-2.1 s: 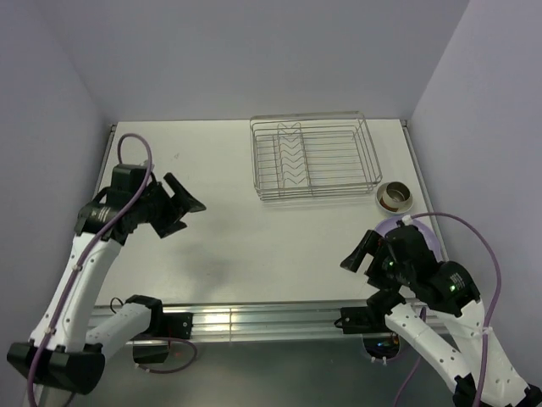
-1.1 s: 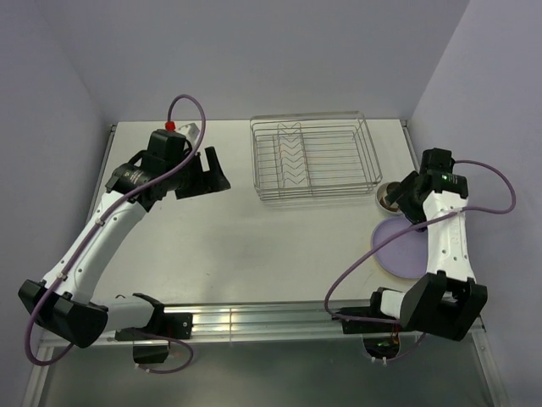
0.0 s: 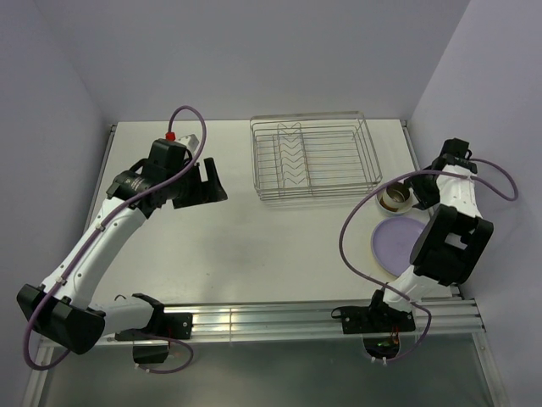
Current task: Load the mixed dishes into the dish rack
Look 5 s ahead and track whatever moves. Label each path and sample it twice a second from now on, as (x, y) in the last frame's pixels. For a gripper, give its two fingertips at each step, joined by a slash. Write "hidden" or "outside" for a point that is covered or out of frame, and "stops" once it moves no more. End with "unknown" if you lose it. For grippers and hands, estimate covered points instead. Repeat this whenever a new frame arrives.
white and brown metal cup: (395, 197) (393, 196) (391, 193) (392, 188) (334, 174) (287, 191) (273, 187) (262, 184) (249, 183) (255, 163) (254, 157)
robot's left gripper: (200, 201)/(226, 196) (200, 201)/(226, 196) (201, 194)/(227, 189) (208, 185)/(232, 180) (227, 179)/(251, 174) (238, 184)/(260, 179) (241, 186)/(262, 181) (253, 188)/(254, 188) (240, 191)/(240, 191) (251, 175)/(251, 175) (254, 171)/(254, 170)
robot's right gripper: (406, 192)/(414, 206) (402, 194)/(407, 202) (400, 201)/(400, 201) (411, 195)/(411, 195) (350, 173)/(350, 173) (301, 186)/(301, 186) (289, 184)/(289, 184) (276, 180)/(276, 180) (264, 184)/(293, 185) (272, 166)/(289, 177) (262, 157)/(271, 167)

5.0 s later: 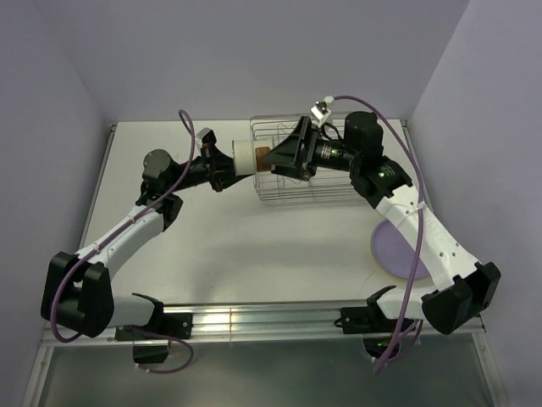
white and brown metal cup: (254, 157) (258, 156) (282, 144) (336, 137) (347, 139) (342, 136) (345, 136) stops
robot's left gripper: (254, 170)/(254, 169) (255, 172)/(255, 171) (235, 187)/(239, 156) (213, 197)/(228, 172) (213, 197)/(228, 173) (213, 198)/(228, 174) (213, 199)/(229, 175) (213, 199)/(229, 175) (211, 174)/(232, 155) (218, 185)/(244, 173) (217, 185)/(243, 173)
robot's right gripper: (262, 157)/(272, 168) (257, 149)/(261, 159) (297, 109)/(310, 121) (331, 128)/(351, 134) (340, 132)/(359, 136) (336, 130)/(354, 134) (339, 129)/(357, 133) (337, 125)/(360, 131) (390, 132)/(412, 150) (395, 193)/(413, 212) (393, 200)/(406, 213)

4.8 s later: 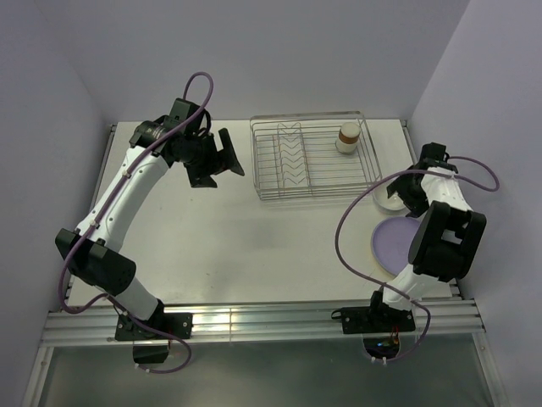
white bowl: (391, 196) (390, 195) (401, 191) (369, 158) (303, 149) (273, 159) (260, 163) (261, 162) (263, 155) (264, 154) (267, 153)
robot's left gripper: (217, 185)/(243, 173) (217, 185)/(243, 173) (219, 179)/(245, 167) (233, 172)/(257, 160) (238, 177)/(260, 164) (239, 179)/(261, 167) (248, 180)/(249, 180) (251, 179)/(252, 177) (259, 176)/(260, 174) (260, 176)/(261, 174) (263, 174)/(264, 172)
robot's right gripper: (391, 198)/(408, 215) (395, 204)/(404, 213) (411, 211)/(411, 211) (414, 152)/(414, 152) (321, 158)/(321, 158) (291, 162)/(291, 162) (282, 166)/(282, 166) (271, 159)/(301, 165) (257, 161)/(283, 167) (255, 160)/(275, 166) (258, 155)/(278, 162)

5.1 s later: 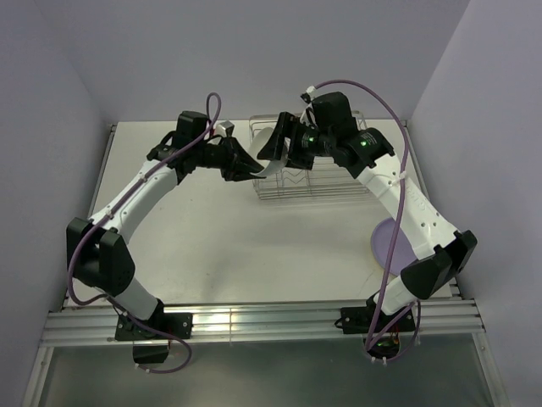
white bowl: (268, 153) (280, 153) (315, 148) (337, 153) (340, 166) (343, 164) (344, 166) (340, 169) stops
robot's left gripper: (265, 174)/(266, 172) (264, 184)/(275, 159) (249, 192)/(264, 168) (242, 192)/(259, 170) (237, 189)/(255, 168) stops
robot's right gripper: (260, 155)/(280, 162) (272, 154)/(291, 162) (299, 143)/(321, 149) (328, 147)/(351, 146) (331, 166)/(349, 160) (344, 171)/(361, 165) (343, 175)/(360, 168) (331, 180)/(353, 171) (322, 176)/(346, 169) (324, 175)/(348, 168) (331, 178)/(355, 171)

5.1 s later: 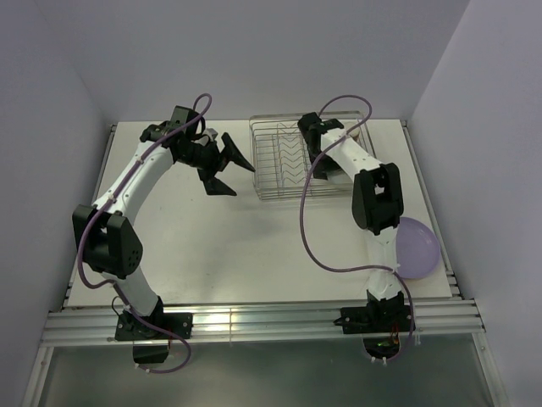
robot's left gripper: (236, 193)/(254, 171) (238, 196)/(255, 173) (241, 196)/(258, 173) (241, 196)/(258, 173) (243, 180)/(261, 160) (243, 188)/(265, 172) stops
robot's right gripper: (329, 179)/(353, 172) (326, 173)/(351, 169) (335, 174)/(359, 170) (331, 167)/(355, 163) (344, 165)/(373, 169) (369, 234)/(387, 242) (366, 237)/(379, 244) (373, 230)/(383, 237) (374, 229)/(374, 229) (375, 229)/(376, 230) (378, 224)/(379, 225)

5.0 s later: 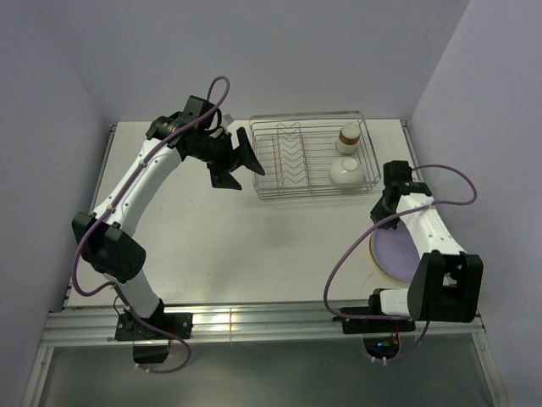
purple plate: (406, 250) (393, 247) (358, 239) (328, 247) (320, 259) stops
orange plate: (402, 248) (400, 248) (394, 249) (390, 246) (390, 245) (390, 245) (391, 244) (396, 250) (390, 219) (360, 204) (327, 202)
robot's left gripper: (242, 187)/(264, 173) (243, 187)/(264, 173) (243, 188)/(265, 173) (237, 188)/(260, 174) (233, 191)/(256, 176) (233, 189)/(256, 175) (232, 188)/(255, 174) (232, 188)/(255, 174) (236, 186)/(258, 173) (280, 180)/(306, 183) (269, 186)/(296, 192)
robot's right gripper: (378, 225)/(379, 226) (366, 226)/(367, 227) (327, 229)/(328, 229) (295, 251)/(296, 250) (281, 260)/(301, 255) (337, 215)/(351, 220) (352, 226)/(364, 231) (364, 236)/(364, 236) (375, 199)/(375, 199) (349, 174)/(349, 174) (314, 172)/(314, 172)

